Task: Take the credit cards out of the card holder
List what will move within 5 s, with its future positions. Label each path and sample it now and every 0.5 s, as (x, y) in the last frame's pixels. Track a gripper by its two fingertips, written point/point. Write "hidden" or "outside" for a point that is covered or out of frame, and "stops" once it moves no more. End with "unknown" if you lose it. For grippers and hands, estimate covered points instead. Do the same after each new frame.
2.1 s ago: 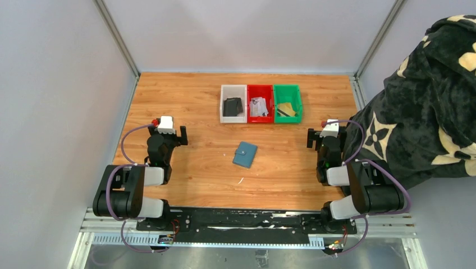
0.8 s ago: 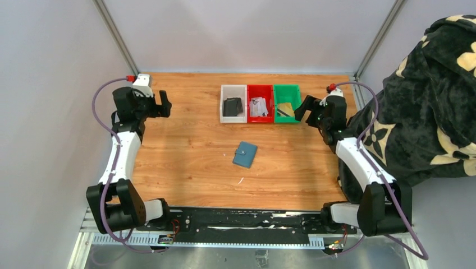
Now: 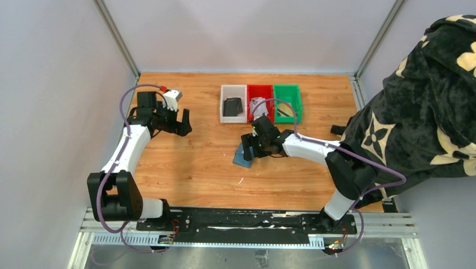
blue card holder: (245, 155) (243, 155) (241, 155) (233, 155) (230, 153) (229, 144) (226, 134) (225, 131) stops
robot's left gripper: (175, 122)/(192, 128) (186, 127)/(200, 134) (198, 132)/(208, 138) (203, 134)/(213, 140) (204, 135)/(215, 143) (211, 138)/(222, 144) (214, 127)/(223, 132) (211, 125)/(221, 129) (215, 123)/(224, 127) (214, 123)/(223, 126) (211, 124)/(221, 128)
robot's right gripper: (244, 158)/(259, 154) (240, 159)/(254, 156) (240, 158)/(251, 157) (237, 156)/(240, 156) (236, 152)/(236, 152) (235, 144)/(235, 144) (233, 133)/(233, 133) stops

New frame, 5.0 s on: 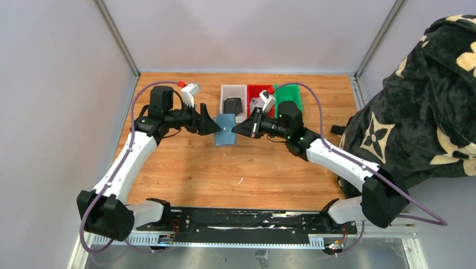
blue card holder: (225, 129) (224, 127) (223, 127) (224, 129) (227, 135) (227, 136) (224, 130) (223, 129) (220, 136) (216, 137) (207, 136)
robot's left gripper: (211, 124)/(221, 128) (216, 121)/(223, 122) (217, 119)/(219, 120) (220, 122)/(221, 123) (221, 127)/(222, 127) (219, 127)/(222, 130) (217, 132)/(221, 136) (218, 137)/(219, 138) (215, 144)/(215, 145) (202, 129)/(211, 141) (184, 124)/(192, 144)
robot's right gripper: (233, 130)/(233, 130) (231, 128)/(231, 128) (229, 128)/(230, 128) (228, 131)/(232, 131) (233, 129)/(234, 128) (230, 130)/(230, 129) (230, 121)/(230, 121) (228, 123)/(229, 122) (224, 133)/(225, 130) (221, 129)/(221, 129) (211, 130)/(212, 130)

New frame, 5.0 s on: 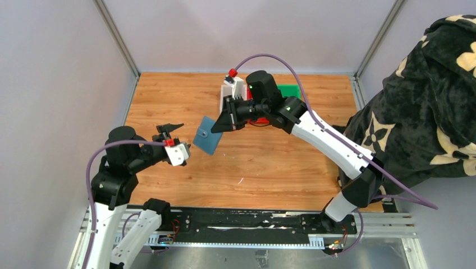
blue card holder: (208, 135) (199, 138) (196, 138) (194, 138) (192, 137) (206, 137) (214, 137) (217, 130) (217, 125) (218, 128) (219, 144)
robot's left gripper: (184, 124)/(192, 144) (189, 127)/(193, 144) (192, 136)/(193, 139) (188, 131)/(188, 131) (181, 121)/(181, 121) (174, 110)/(194, 123) (189, 126)/(204, 132) (202, 133)/(209, 137) (207, 130)/(207, 130) (208, 135)/(208, 136) (208, 147)/(209, 148)
robot's right gripper: (212, 130)/(213, 130) (201, 133)/(202, 132) (198, 132)/(199, 132) (197, 128)/(198, 128) (197, 132)/(198, 132) (213, 132)/(213, 132) (220, 132)/(220, 132) (225, 124)/(225, 124) (223, 121)/(223, 121) (222, 132)/(226, 124) (216, 138)/(217, 131)

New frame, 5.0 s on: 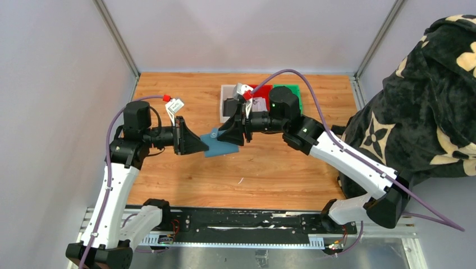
blue card holder: (219, 143) (219, 148) (219, 150) (216, 148) (213, 146) (213, 146) (214, 147) (214, 151) (213, 153) (212, 155) (214, 149)
robot's left gripper: (208, 146)/(209, 147) (208, 150)/(209, 151) (208, 152)/(209, 153) (205, 149)/(206, 151) (202, 150)/(203, 152) (202, 149)/(203, 151) (202, 149)/(203, 151) (198, 143)/(205, 161) (197, 141)/(203, 156) (203, 151)/(203, 151) (206, 148)/(206, 148)
robot's right gripper: (217, 139)/(219, 130) (207, 142)/(207, 136) (208, 138)/(208, 138) (207, 139)/(207, 139) (209, 134)/(211, 127) (211, 131)/(214, 125) (207, 132)/(209, 128) (206, 132)/(206, 132) (204, 135)/(204, 135) (198, 138)/(198, 138) (226, 143)/(226, 134)

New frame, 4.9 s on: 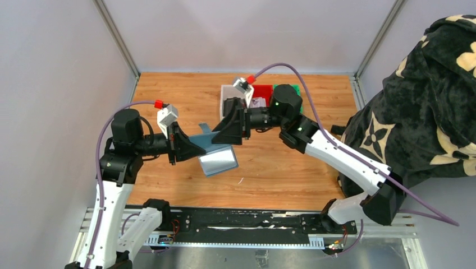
blue card holder: (213, 152) (216, 139) (214, 136) (213, 133) (214, 131) (216, 135) (218, 139) (219, 141) (216, 142) (216, 141) (216, 136)
robot's left gripper: (206, 151)/(206, 151) (207, 140)/(207, 140) (207, 138)/(207, 138) (207, 138)/(207, 138) (206, 137)/(206, 137) (208, 139)/(208, 139) (207, 139)/(207, 143) (200, 148)/(203, 160) (201, 143)/(204, 154) (202, 145)/(202, 145) (205, 139)/(205, 139)
robot's right gripper: (212, 140)/(211, 133) (238, 156)/(237, 147) (236, 151)/(235, 145) (232, 144)/(233, 140) (229, 141)/(230, 134) (220, 134)/(220, 124) (215, 133)/(215, 133) (220, 133)/(220, 133) (213, 137)/(213, 137) (208, 139)/(208, 139) (218, 150)/(218, 143)

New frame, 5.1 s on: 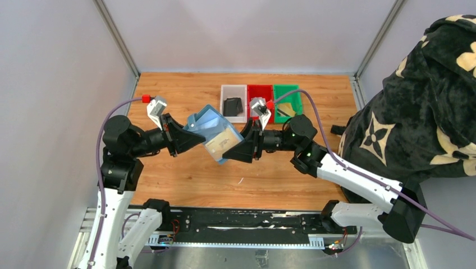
blue card holder: (216, 134) (216, 131) (215, 130) (213, 128) (209, 127) (205, 126) (206, 129) (208, 132) (209, 130) (210, 122) (205, 121)
robot's left gripper: (205, 137)/(205, 137) (206, 137)/(206, 137) (206, 138)/(206, 138) (207, 137)/(209, 147) (205, 145)/(209, 158) (191, 126)/(199, 133) (177, 118)/(190, 122) (185, 129)/(200, 141) (179, 125)/(194, 128) (202, 130)/(207, 133) (202, 127)/(202, 127)
robot's right gripper: (223, 155)/(222, 150) (228, 146)/(228, 143) (224, 141)/(224, 138) (222, 139)/(222, 138) (218, 137)/(218, 136) (212, 137)/(212, 136) (213, 137)/(214, 136) (214, 143)/(215, 142) (215, 141)/(216, 140) (217, 133)/(218, 132) (214, 134)/(215, 133)

